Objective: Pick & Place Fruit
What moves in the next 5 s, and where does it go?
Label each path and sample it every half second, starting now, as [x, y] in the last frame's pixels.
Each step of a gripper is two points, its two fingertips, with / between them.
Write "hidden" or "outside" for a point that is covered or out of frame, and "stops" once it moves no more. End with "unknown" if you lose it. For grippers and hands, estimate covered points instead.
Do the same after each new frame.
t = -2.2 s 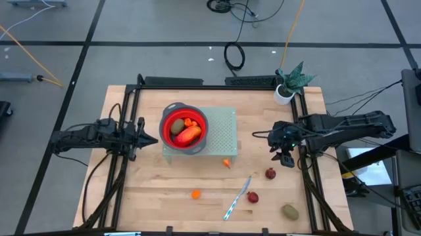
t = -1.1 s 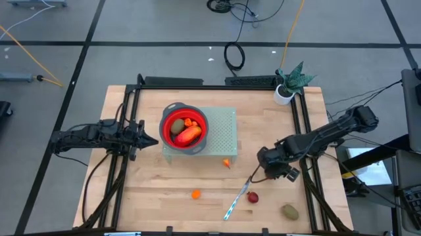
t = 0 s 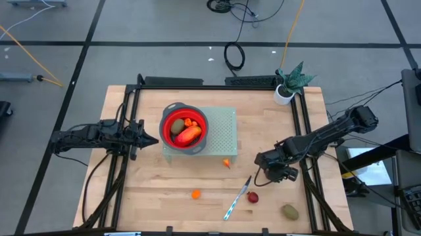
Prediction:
dark purple pomegranate: hidden hidden hidden hidden hidden [257, 115] [253, 120] [248, 127] [243, 134] [240, 134] [237, 128]
robot's right gripper: [275, 179]/[265, 174] [273, 179]/[263, 174] [271, 176]/[263, 172] [263, 168]/[257, 164] [253, 147]/[253, 139] [251, 121]/[257, 116] [254, 107]/[256, 107] [245, 123]/[244, 125] [240, 130]/[238, 132] [238, 131]/[236, 128] [235, 128]/[236, 121]

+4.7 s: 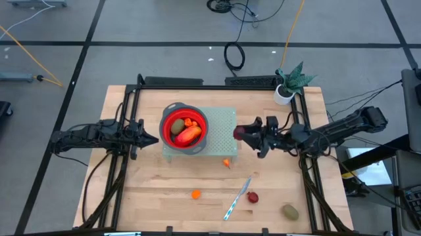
dark purple pomegranate: [239, 133] [236, 125] [220, 116] [205, 117] [196, 121] [194, 125] [195, 125] [197, 132] [195, 137] stops
robot's right gripper: [236, 132]/[236, 127] [232, 125]/[234, 117] [215, 118]/[217, 110] [199, 117]/[200, 108] [189, 126]/[190, 117] [189, 129]/[190, 121] [190, 129]/[191, 120] [189, 126]/[190, 115] [199, 140]/[198, 130] [210, 166]/[209, 162] [230, 187]/[230, 186]

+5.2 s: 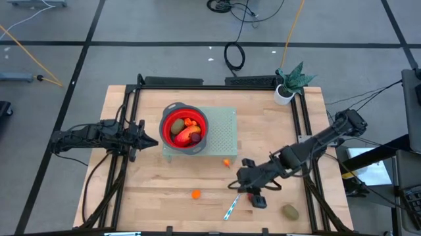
robot's right gripper: [239, 192]/[239, 192] [249, 196]/[249, 196] [252, 191]/[252, 191] [255, 194]/[257, 186] [256, 201]/[258, 189] [254, 205]/[257, 189] [254, 211]/[258, 194] [256, 209]/[261, 194] [253, 204]/[257, 188] [252, 206]/[255, 189] [251, 206]/[254, 189]

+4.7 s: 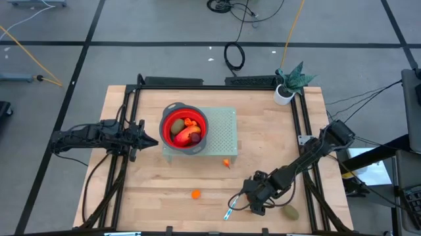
red pomegranate: hidden hidden hidden [251, 184] [245, 162] [242, 148] [236, 142] [228, 138] [227, 142] [226, 151] [224, 158]
robot's left gripper: [158, 143]/[158, 144] [158, 143]/[158, 144] [158, 143]/[158, 144] [158, 143]/[158, 144] [158, 143]/[158, 143] [151, 135]/[151, 136] [144, 130]/[143, 130] [166, 138]/[165, 139] [197, 148]/[197, 150] [213, 153]/[212, 156] [215, 149]/[213, 162]
robot's right gripper: [251, 207]/[253, 190] [252, 205]/[254, 188] [252, 199]/[253, 189] [253, 191]/[255, 183] [241, 164]/[243, 156] [235, 154]/[237, 145] [232, 144]/[235, 135] [221, 143]/[225, 134] [221, 145]/[224, 136] [220, 157]/[221, 147] [220, 164]/[219, 156]

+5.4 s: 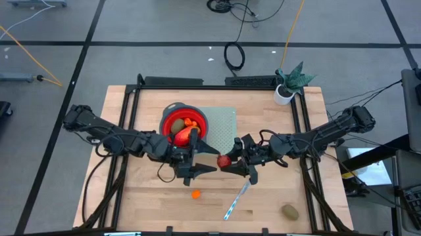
red pomegranate: [224, 161] [223, 156] [222, 151] [217, 153] [215, 151] [215, 150] [213, 148] [204, 140] [194, 130] [191, 123] [188, 117]
robot's left gripper: [220, 154]/[217, 169] [220, 156]/[216, 171] [220, 152]/[217, 168] [221, 151]/[217, 166] [221, 146]/[218, 161] [221, 143]/[219, 156] [220, 143]/[219, 154] [210, 135]/[209, 146] [194, 122]/[196, 133] [189, 120]/[192, 131] [190, 110]/[194, 119]
robot's right gripper: [220, 168]/[218, 161] [219, 163]/[217, 158] [218, 157]/[215, 153] [212, 155]/[210, 152] [212, 154]/[209, 152] [212, 154]/[209, 151] [212, 154]/[209, 150] [211, 156]/[209, 151] [210, 156]/[210, 152] [211, 155]/[211, 155] [224, 154]/[224, 154]

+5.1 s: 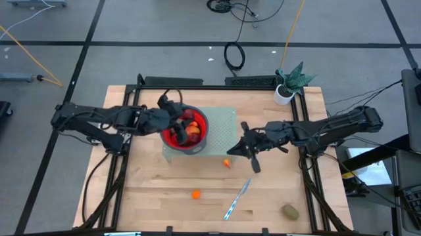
robot's left gripper: [190, 110]/[194, 118] [189, 112]/[194, 120] [184, 116]/[189, 122] [184, 115]/[190, 121] [184, 114]/[190, 120] [183, 114]/[191, 122] [178, 117]/[186, 124] [175, 130]/[179, 137] [173, 149]/[173, 152] [170, 175]/[170, 176] [167, 200]/[167, 201]
robot's right gripper: [227, 152]/[227, 152] [244, 147]/[244, 147] [254, 144]/[254, 144] stops

